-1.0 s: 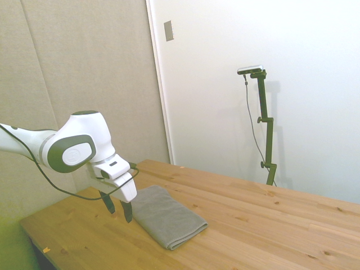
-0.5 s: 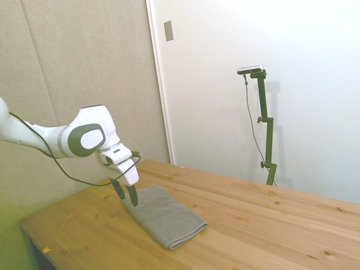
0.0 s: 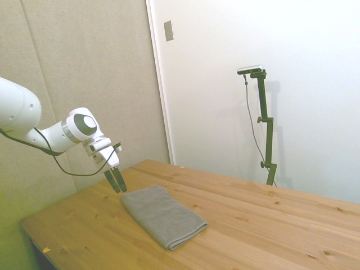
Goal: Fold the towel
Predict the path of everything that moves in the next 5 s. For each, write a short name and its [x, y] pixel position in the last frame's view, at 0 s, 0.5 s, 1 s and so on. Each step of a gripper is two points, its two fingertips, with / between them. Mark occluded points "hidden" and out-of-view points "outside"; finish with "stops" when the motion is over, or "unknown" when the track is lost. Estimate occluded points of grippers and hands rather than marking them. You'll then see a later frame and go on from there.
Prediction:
gripper: [125, 189]/[119, 190] [135, 189]/[130, 190] [131, 186]/[126, 188] [127, 188]/[122, 191] [129, 191]/[125, 195] [133, 194]/[128, 200] [134, 196]/[129, 201] [131, 199]/[128, 201] [123, 203]/[123, 203] [121, 195]/[121, 195] [143, 193]/[143, 193]

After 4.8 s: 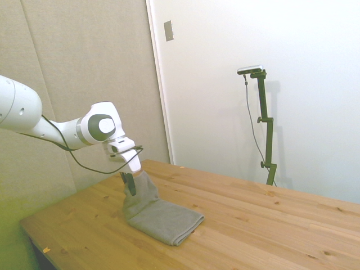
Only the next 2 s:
gray towel: [156, 214] [160, 212] [166, 214] [171, 218] [175, 221]
gripper: [135, 193]/[135, 193] [145, 192]/[145, 192] [157, 199]/[157, 199] [176, 208]/[175, 208] [177, 201]/[174, 198]

